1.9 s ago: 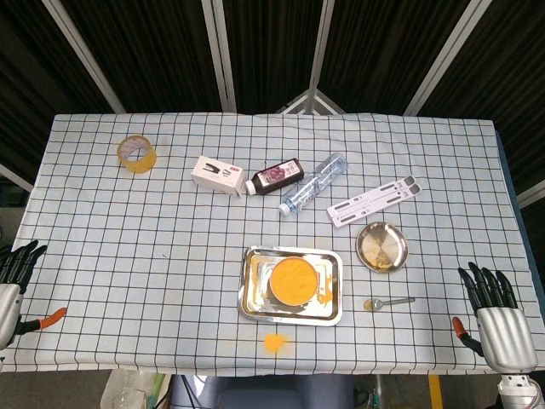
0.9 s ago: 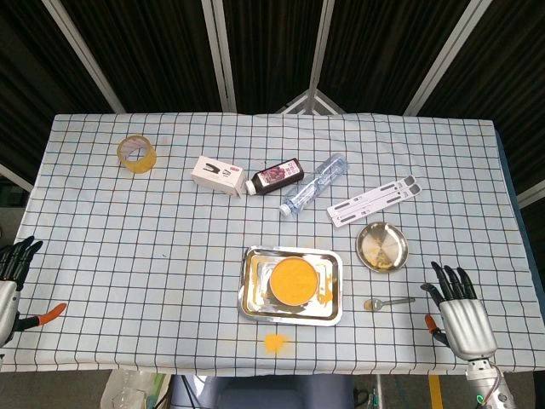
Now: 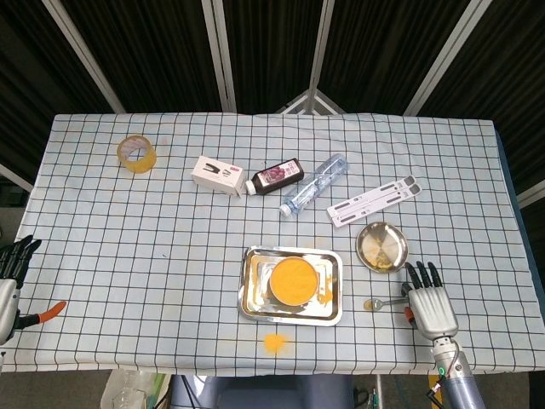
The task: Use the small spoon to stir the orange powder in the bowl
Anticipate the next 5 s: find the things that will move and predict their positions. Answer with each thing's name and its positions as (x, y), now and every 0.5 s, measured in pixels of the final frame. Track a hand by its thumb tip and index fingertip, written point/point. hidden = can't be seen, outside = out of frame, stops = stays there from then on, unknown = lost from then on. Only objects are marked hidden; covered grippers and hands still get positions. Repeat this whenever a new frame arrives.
small metal spoon: (391, 302) (391, 302) (391, 303) (391, 304) (391, 305) (390, 304) (379, 290) (357, 278) (332, 278) (317, 278) (315, 276)
left robot hand: (66, 302)/(40, 241) (68, 300)/(43, 239) (69, 301)/(44, 239) (68, 301)/(44, 239) (68, 301)/(43, 239) (68, 301)/(43, 239) (69, 301)/(45, 240) (70, 302)/(48, 240) stops
right robot hand: (407, 309)/(404, 291) (406, 309)/(402, 293) (404, 310)/(401, 295) (404, 309)/(401, 298) (404, 309)/(401, 300) (404, 307)/(401, 300) (395, 294)/(393, 286) (374, 281)/(373, 273) (347, 280)/(345, 271) (331, 279)/(328, 270) (331, 278)/(328, 269)

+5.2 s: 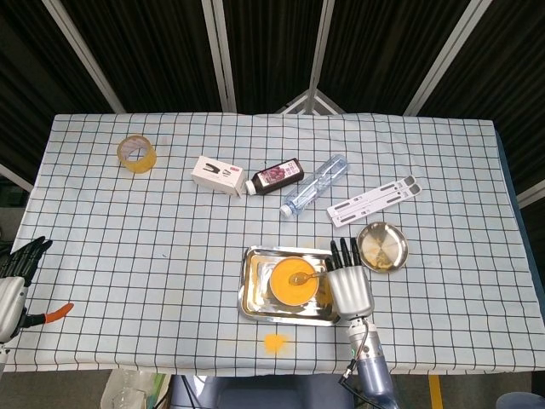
robot's right hand: (336, 262) (341, 270) (337, 276) (330, 272) stops

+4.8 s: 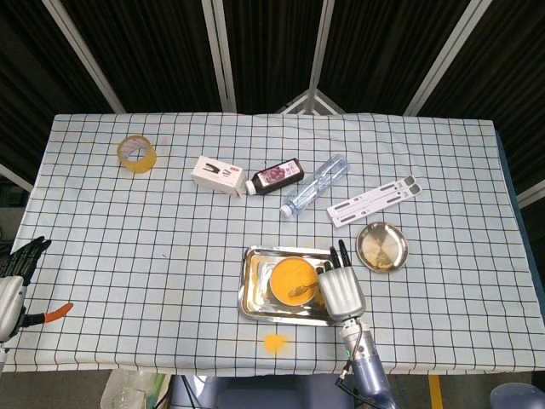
small metal spoon: (311, 285) (310, 282) (310, 282) (311, 282) (316, 281) (315, 281) (301, 277) (307, 279) (312, 282) (306, 276) (302, 273)
right robot hand: (323, 282)/(319, 276) (323, 280)/(319, 274) (322, 280)/(320, 274) (321, 279)/(317, 272) (325, 277)/(322, 269) (323, 278)/(320, 271) (307, 273)/(304, 265) (312, 276)/(309, 269) (317, 279)/(313, 272) (311, 270)/(307, 262) (308, 267)/(304, 259)

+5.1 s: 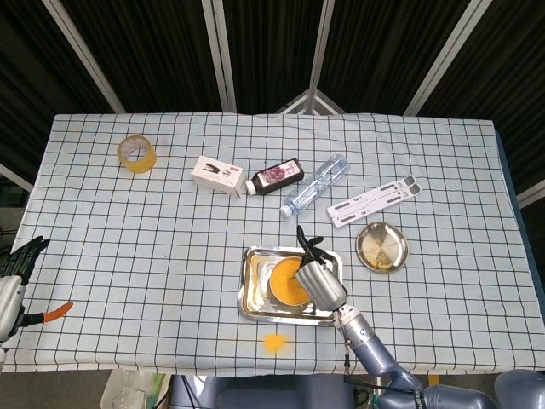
small metal spoon: (301, 273) (304, 275) (311, 276) (305, 273) (299, 276) (303, 278) (309, 280) (311, 281) (306, 274) stops
right robot hand: (307, 267)/(304, 259) (310, 271)/(306, 263) (317, 271)/(313, 264) (310, 268)/(306, 260) (304, 270)/(300, 263) (309, 273)/(305, 265) (315, 276)/(312, 269) (317, 277)/(314, 269) (311, 269)/(308, 261) stops

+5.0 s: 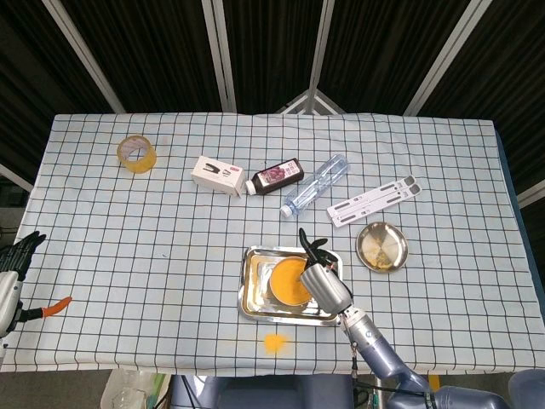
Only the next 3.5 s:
small metal spoon: (308, 273) (335, 263) (390, 244) (414, 252) (400, 252) (397, 251) (411, 255) (412, 255)
right robot hand: (313, 269)/(309, 262) (340, 260)/(337, 252) (398, 245)/(394, 237) (434, 255)/(431, 248) (415, 255)/(411, 249) (410, 252)/(407, 245) (412, 254)/(416, 216) (449, 257)/(449, 219)

